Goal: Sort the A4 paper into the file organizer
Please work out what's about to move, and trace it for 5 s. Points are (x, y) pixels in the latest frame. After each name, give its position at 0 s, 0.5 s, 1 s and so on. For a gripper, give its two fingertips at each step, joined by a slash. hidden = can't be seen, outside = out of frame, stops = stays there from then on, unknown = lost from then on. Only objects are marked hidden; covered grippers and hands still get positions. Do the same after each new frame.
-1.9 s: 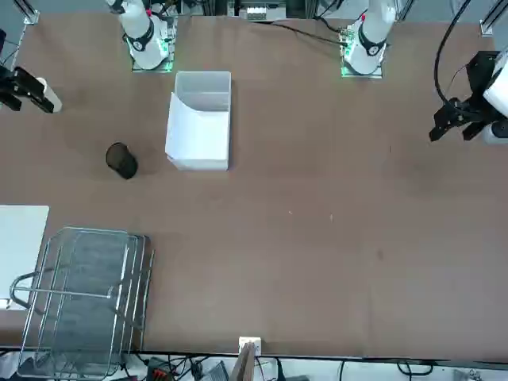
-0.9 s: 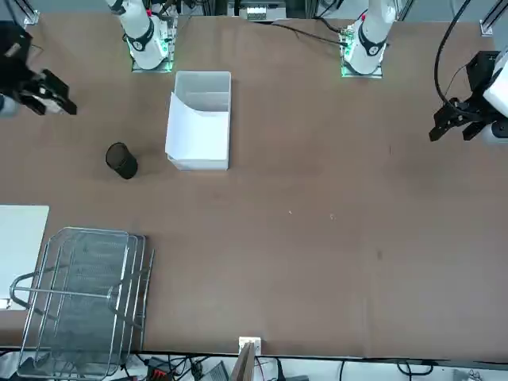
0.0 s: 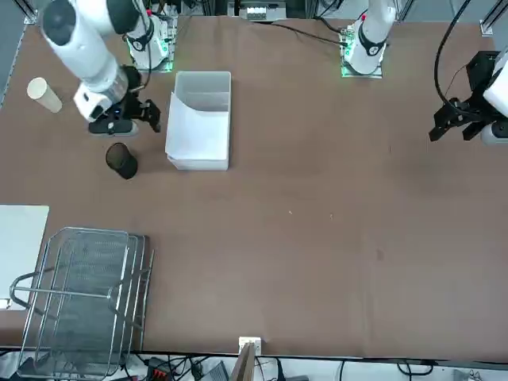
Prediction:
left gripper: (158, 130)/(143, 125) (164, 129)/(153, 122) (170, 129)/(160, 122) (175, 129)/(166, 122) (176, 129)/(167, 123) (177, 130)/(169, 123) (178, 130)/(171, 125) (177, 130)/(172, 127) (175, 129)/(174, 129) stops

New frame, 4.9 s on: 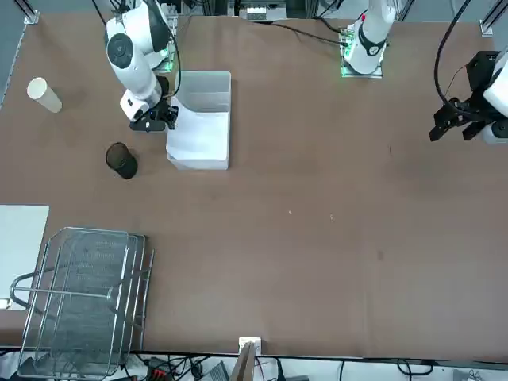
white A4 paper sheet: (197, 133) (194, 134) (185, 134) (153, 137) (121, 151) (89, 175) (70, 194) (60, 215) (46, 237) (39, 243) (36, 243)
left gripper: (173, 129)/(171, 128) (170, 127)/(168, 126) (163, 125)/(161, 125) (129, 124)/(127, 125) (98, 132)/(95, 133) (69, 149)/(66, 151) (49, 165)/(46, 167) (32, 188)/(29, 190) (21, 203)/(17, 206) outside outside

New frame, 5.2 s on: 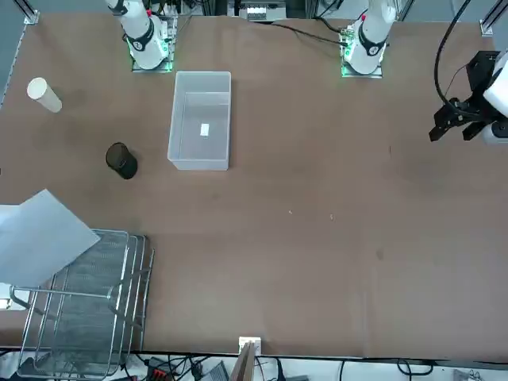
white A4 paper sheet: (32, 244) (30, 249) (33, 252) (39, 256) (45, 258) (48, 258) (49, 254) (54, 244) (58, 240) (60, 236) (63, 233)
left gripper: outside outside outside outside (11, 250)/(7, 253) (15, 250)/(10, 253) (20, 240)/(16, 243) (26, 222)/(22, 225) (34, 216)/(31, 218) (34, 208)/(30, 210) (35, 201)/(32, 203)

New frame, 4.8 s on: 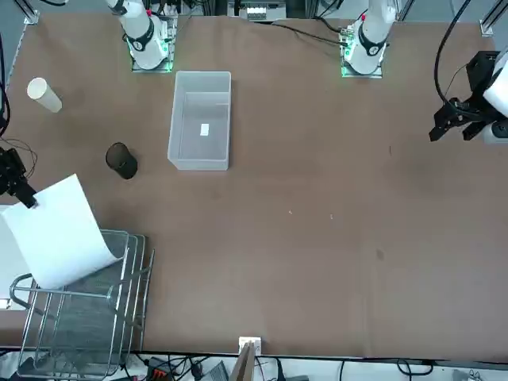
white A4 paper sheet: (60, 234) (65, 231) (67, 228) (71, 224) (77, 222) (79, 226) (80, 228) (80, 230) (81, 230) (77, 232) (79, 234)
left gripper: (33, 204)/(30, 206) (38, 198)/(34, 201) (39, 192)/(35, 194) (39, 190)/(35, 192) (40, 191)/(36, 193) (42, 199)/(39, 201) (40, 202)/(37, 204) (36, 206)/(33, 208) (34, 206)/(31, 208) (26, 203)/(23, 205) (31, 204)/(28, 205)

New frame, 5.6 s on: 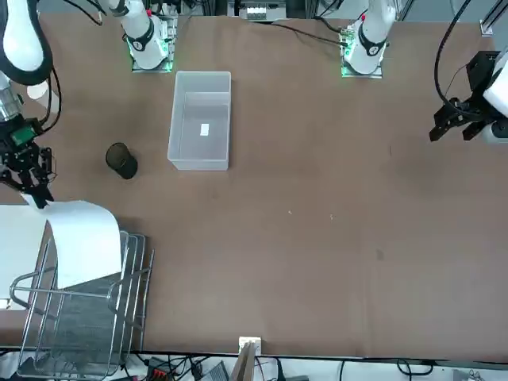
white A4 paper sheet: (83, 236) (87, 237) (88, 237) (89, 239) (90, 241) (90, 243) (90, 246) (91, 246) (91, 246) (92, 243) (93, 241)
left gripper: (44, 206)/(41, 208) (56, 207)/(52, 209) (63, 210)/(60, 211) (64, 217)/(61, 217) (63, 223)/(60, 224) (63, 225)/(60, 226) (59, 228)/(56, 229) (61, 233)/(58, 234) (64, 231)/(61, 232) (69, 223)/(66, 224) (79, 215)/(76, 216)

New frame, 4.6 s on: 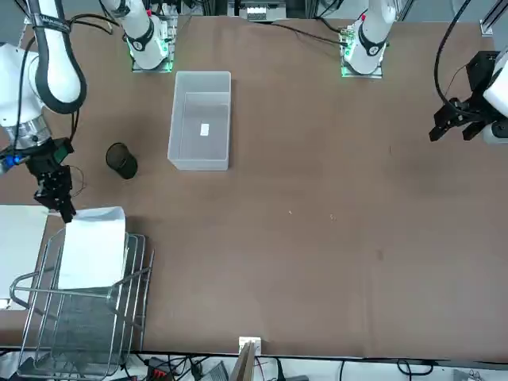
white A4 paper sheet: (92, 243) (92, 241) (91, 242) (90, 249) stops
left gripper: (70, 221)/(67, 222) (80, 215)/(77, 215) (79, 215)/(75, 216) (69, 223)/(66, 225) (68, 228)/(65, 229) (72, 230)/(69, 231) (74, 228)/(71, 229) (79, 218)/(75, 219) (77, 217)/(74, 218) (79, 217)/(76, 217) (83, 214)/(80, 214)

